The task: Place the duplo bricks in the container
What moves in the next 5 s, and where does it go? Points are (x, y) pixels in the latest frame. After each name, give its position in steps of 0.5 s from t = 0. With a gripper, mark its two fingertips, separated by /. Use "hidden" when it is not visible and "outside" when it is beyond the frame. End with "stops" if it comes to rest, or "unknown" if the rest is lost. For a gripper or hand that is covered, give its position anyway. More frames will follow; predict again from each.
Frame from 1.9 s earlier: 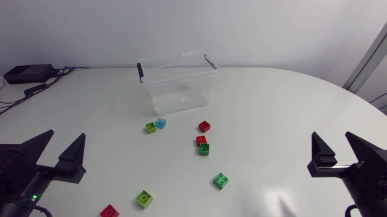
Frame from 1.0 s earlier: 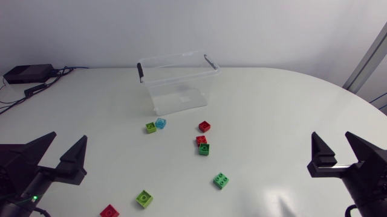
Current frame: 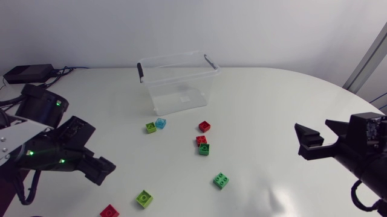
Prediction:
red duplo brick: (109, 212) hidden hidden hidden hidden (117, 140) (126, 93) (143, 81) (160, 78) (173, 102) (177, 102)
light green duplo brick: (221, 181) (221, 181) (221, 181) (221, 181) (221, 181) (221, 181) (221, 181) hidden hidden hidden (206, 77)
robot's left gripper: (93, 158)/(116, 173) (98, 190)/(115, 211) (98, 208)/outside (105, 213)/outside (109, 202)/(116, 208) (116, 141)/(124, 145) (124, 90)/(132, 93) (145, 70)/(152, 71) (155, 73)/(164, 75) (140, 63)/(162, 68) (136, 122)/(157, 138)
robot's right gripper: (293, 126)/(326, 123) (275, 133)/(304, 128) (262, 145)/(288, 138) (255, 150)/(279, 142) (235, 160)/(255, 149) (219, 186)/(236, 171) (212, 187)/(228, 173) (216, 178)/(222, 172) (213, 139)/(221, 135) (206, 97)/(214, 94) (199, 77)/(207, 74)

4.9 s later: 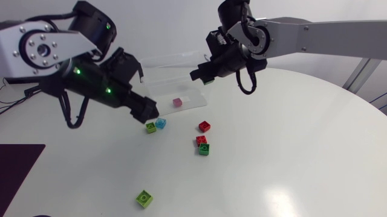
light green duplo brick: (207, 79) (202, 71) (197, 65) (189, 81) (184, 92) stops
lime duplo brick: (144, 199) (144, 199) (144, 199) (144, 199) (144, 199) hidden (143, 195) (141, 166) (136, 109) (135, 79) (138, 67)
robot's left gripper: (137, 109)/(158, 123) (132, 157)/(150, 179) (131, 171)/(147, 196) (127, 176)/(143, 201) (128, 185)/(143, 211) (131, 193)/(145, 214) (138, 200)/(143, 208) (137, 175)/(143, 181) (132, 114)/(140, 118) (131, 84)/(139, 86) (130, 72)/(138, 74)
robot's right gripper: (201, 78)/(209, 75) (193, 66)/(201, 64) (193, 65)/(200, 63) (182, 68)/(198, 63) (190, 80)/(212, 71) (196, 128)/(217, 114) (198, 145)/(215, 129) (199, 155)/(215, 140) (200, 161)/(214, 146) (199, 158)/(211, 144) (199, 155)/(204, 149)

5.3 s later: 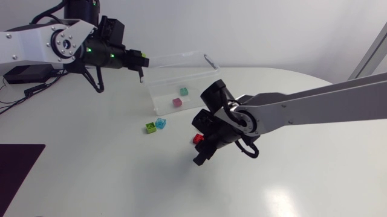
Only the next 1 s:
lime duplo brick: (141, 58) hidden (171, 97)
robot's left gripper: (138, 66)/(146, 67) (150, 72)/(162, 74) (138, 60)/(160, 65)
robot's right gripper: (199, 151)/(204, 145) (195, 149)/(201, 141) (188, 132)/(195, 125)

